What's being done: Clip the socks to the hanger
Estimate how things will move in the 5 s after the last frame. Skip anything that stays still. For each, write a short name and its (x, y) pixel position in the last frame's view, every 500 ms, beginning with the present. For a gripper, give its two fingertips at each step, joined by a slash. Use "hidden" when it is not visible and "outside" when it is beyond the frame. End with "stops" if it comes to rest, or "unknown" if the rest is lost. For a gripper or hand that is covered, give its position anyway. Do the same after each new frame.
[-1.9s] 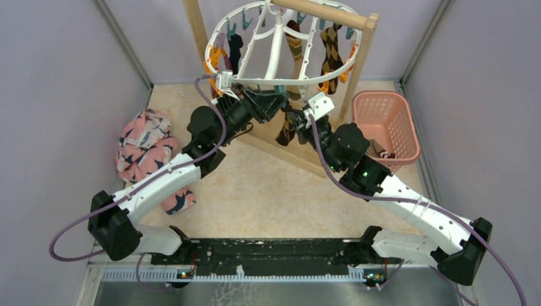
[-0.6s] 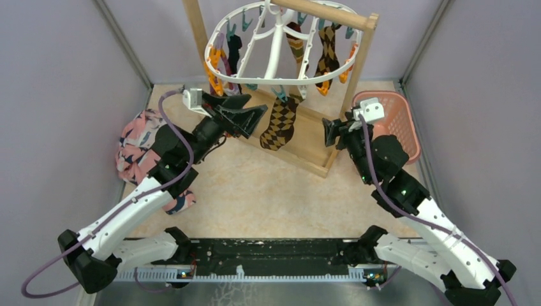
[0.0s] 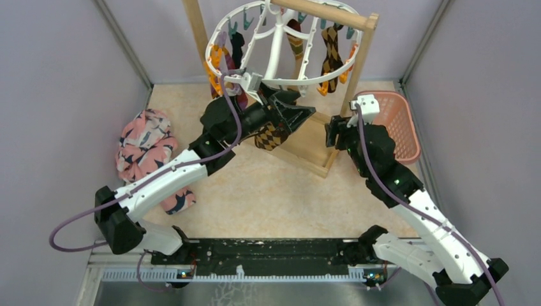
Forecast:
brown and yellow argyle sock: (274, 125) (263, 122) (240, 113) (243, 116) (242, 115) (243, 115) (242, 115) (242, 116) (243, 114) (242, 111) (245, 118)
left gripper: (300, 93)/(316, 110) (282, 91)/(300, 102) (264, 94)/(277, 103) (265, 92)/(281, 97) (265, 92)/(281, 98) (265, 92)/(281, 98) (265, 92)/(280, 98) (261, 93)/(276, 100) (253, 102)/(266, 112) (263, 105)/(277, 116) (275, 100)/(290, 107)
right gripper: (327, 123)/(343, 117) (329, 122)/(347, 117) (315, 120)/(334, 113) (297, 117)/(317, 107) (288, 112)/(303, 97) (287, 103)/(303, 93) (287, 98)/(302, 92) (287, 99)/(302, 92) (287, 101)/(301, 95) stops

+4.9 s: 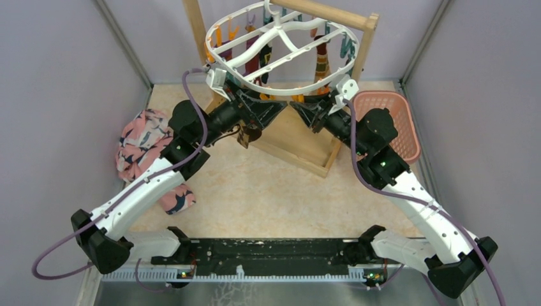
brown and yellow argyle sock: (246, 120) (238, 108) (238, 106) (241, 111) (235, 104) (233, 99) (237, 99) stops
left gripper: (272, 96)/(288, 103) (290, 120)/(299, 130) (297, 117)/(309, 127) (287, 97)/(299, 100) (291, 96)/(303, 99) (292, 96)/(305, 98) (298, 92)/(311, 97) (302, 86)/(316, 93) (306, 94)/(318, 98) (301, 101)/(307, 102) (301, 100)/(307, 102)
right gripper: (289, 102)/(303, 96) (290, 102)/(303, 97) (291, 103)/(304, 97) (298, 101)/(309, 96) (301, 101)/(313, 96) (301, 102)/(313, 96) (304, 102)/(315, 96) (306, 103)/(316, 97) (306, 106)/(317, 99) (298, 112)/(309, 104) (301, 114)/(313, 104)

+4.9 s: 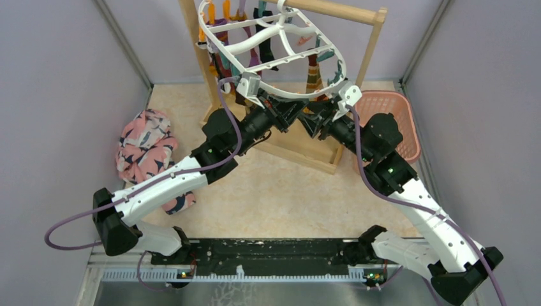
taupe sock with striped maroon cuff: hidden hidden (375, 149) (375, 149) (377, 149) (379, 150) (376, 148) (375, 147) (374, 129) (372, 120) (320, 147)
right gripper: (298, 112)/(309, 103) (320, 124)/(339, 110) (345, 125)/(350, 106) (372, 123)/(375, 113) (372, 126)/(369, 118) (371, 124)/(364, 112) (368, 139)/(362, 126) (371, 145)/(365, 136) (377, 125)/(375, 120) (380, 113)/(379, 108) (327, 136)/(327, 132)

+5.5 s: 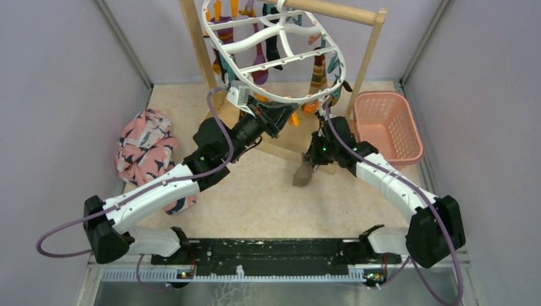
taupe sock with striped maroon cuff: (304, 170) (299, 182) (298, 183) (298, 183) (301, 180) (306, 173) (296, 187) (306, 164) (294, 163) (293, 156) (290, 159)
right gripper: (307, 160)/(309, 157) (305, 159)/(319, 160) (307, 173)/(316, 168) (307, 174)/(313, 168) (309, 171)/(311, 168) (309, 162)/(312, 159) (301, 168)/(304, 165) (310, 146)/(312, 143) (294, 142)/(297, 140) (295, 139)/(298, 136) (297, 137)/(300, 135)

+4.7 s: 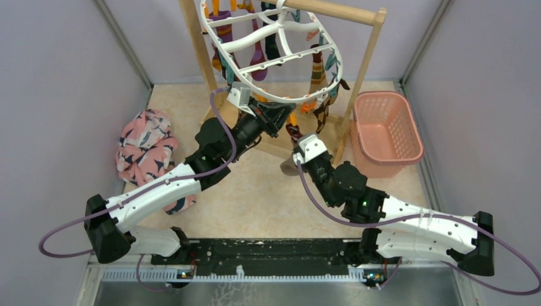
taupe sock with striped maroon cuff: (293, 153) (293, 157) (296, 153) (297, 155) (296, 156) (295, 154) (294, 152) (289, 148) (285, 142) stops
white round clip hanger: (271, 48) (271, 48) (271, 48) (271, 48) (271, 48) (272, 48) (276, 49) (285, 50) stops
left gripper: (292, 103)/(297, 106) (291, 103)/(296, 106) (290, 103)/(295, 106) (290, 103)/(295, 106) (290, 103)/(295, 106) (290, 103)/(295, 106) (289, 103)/(296, 106) (283, 102)/(297, 108) (272, 102)/(294, 111) (254, 102)/(278, 111) (250, 114)/(273, 124)
right gripper: (295, 138)/(298, 135) (298, 137)/(301, 134) (299, 136)/(303, 133) (301, 137)/(305, 134) (301, 137)/(305, 135) (299, 134)/(303, 132) (297, 131)/(301, 129) (295, 129)/(298, 127) (296, 129)/(303, 126) (301, 131)/(319, 129) (300, 135)/(317, 131)

